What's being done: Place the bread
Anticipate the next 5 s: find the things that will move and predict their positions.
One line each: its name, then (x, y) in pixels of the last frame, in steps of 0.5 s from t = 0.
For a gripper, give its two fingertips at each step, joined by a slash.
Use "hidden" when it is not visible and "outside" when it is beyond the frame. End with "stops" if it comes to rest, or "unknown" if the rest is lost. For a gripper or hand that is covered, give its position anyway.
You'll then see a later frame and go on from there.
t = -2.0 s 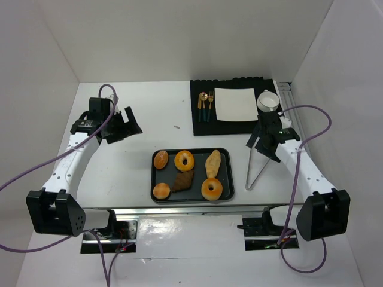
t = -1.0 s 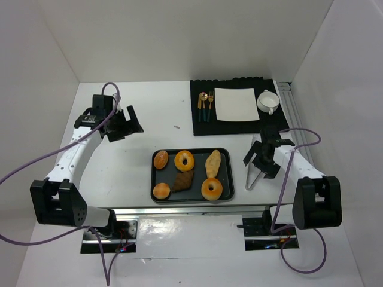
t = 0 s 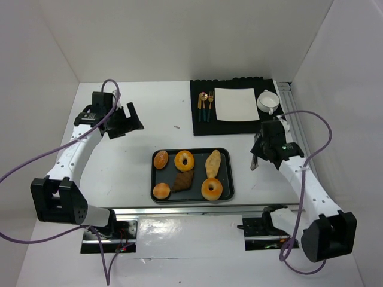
metal tongs: (256, 151) (223, 151) (191, 159) (177, 161) (174, 162) (192, 146) (227, 115) (248, 106) (248, 100) (209, 112) (188, 153)
oval bread roll: (160, 160) (160, 160) (160, 160) (160, 160) (160, 160) (181, 140) (220, 104) (246, 100) (248, 99) hidden (248, 99)
robot's left gripper: (125, 134)/(143, 127) (120, 130)/(138, 122) (119, 129)/(137, 122) (119, 128)/(137, 121) (119, 129)/(137, 122) (120, 129)/(138, 122) (119, 129)/(137, 122) (118, 129)/(136, 122) (118, 129)/(136, 122) (117, 130)/(135, 122) (115, 136)/(133, 128)
robot's right gripper: (253, 150)/(257, 152) (198, 156)/(204, 156) (179, 164)/(189, 162) (175, 164)/(186, 162) (171, 163)/(183, 162) (174, 160)/(182, 159) (228, 112)/(235, 114) (244, 107)/(251, 110) (243, 98)/(254, 103) (206, 113)/(218, 113) (180, 177)/(189, 171)

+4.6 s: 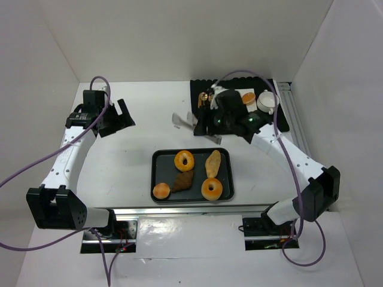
metal tongs: (195, 127) (186, 159) (178, 188) (178, 184) (179, 180) (191, 154) (221, 111) (234, 105) (228, 104) (203, 118) (202, 143)
round bun: (161, 191) (162, 191) (162, 191) (164, 187) (165, 182) (178, 152) (214, 102) (233, 100) hidden hidden (235, 99)
robot's right gripper: (195, 130)/(206, 129) (179, 184)/(188, 176) (179, 189)/(188, 180) (179, 193)/(188, 183) (179, 188)/(184, 182) (186, 149)/(192, 146) (229, 105)/(236, 106) (232, 104)/(241, 106) (226, 100)/(238, 103) (202, 122)/(212, 120) (204, 167)/(213, 162)

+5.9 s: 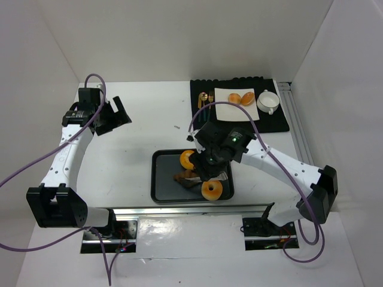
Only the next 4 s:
metal tongs: (203, 178) (200, 176) (204, 159) (217, 131) (221, 109) (192, 100) (172, 105) (168, 110) (168, 111)
brown croissant: (188, 178) (185, 177) (190, 159) (211, 127) (226, 106) hidden (226, 106) stops
robot's left gripper: (112, 129)/(130, 120) (112, 129)/(130, 121) (112, 129)/(130, 121) (110, 130)/(128, 121) (108, 130)/(126, 121) (108, 130)/(126, 121) (106, 133)/(124, 123) (110, 140)/(127, 130) (110, 138)/(127, 128)
robot's right gripper: (202, 180)/(212, 172) (200, 181)/(208, 174) (194, 161)/(201, 154) (224, 114)/(232, 113) (224, 114)/(235, 112) (212, 101)/(224, 99) (168, 108)/(179, 105) (159, 113)/(175, 108) (178, 99)/(199, 96)

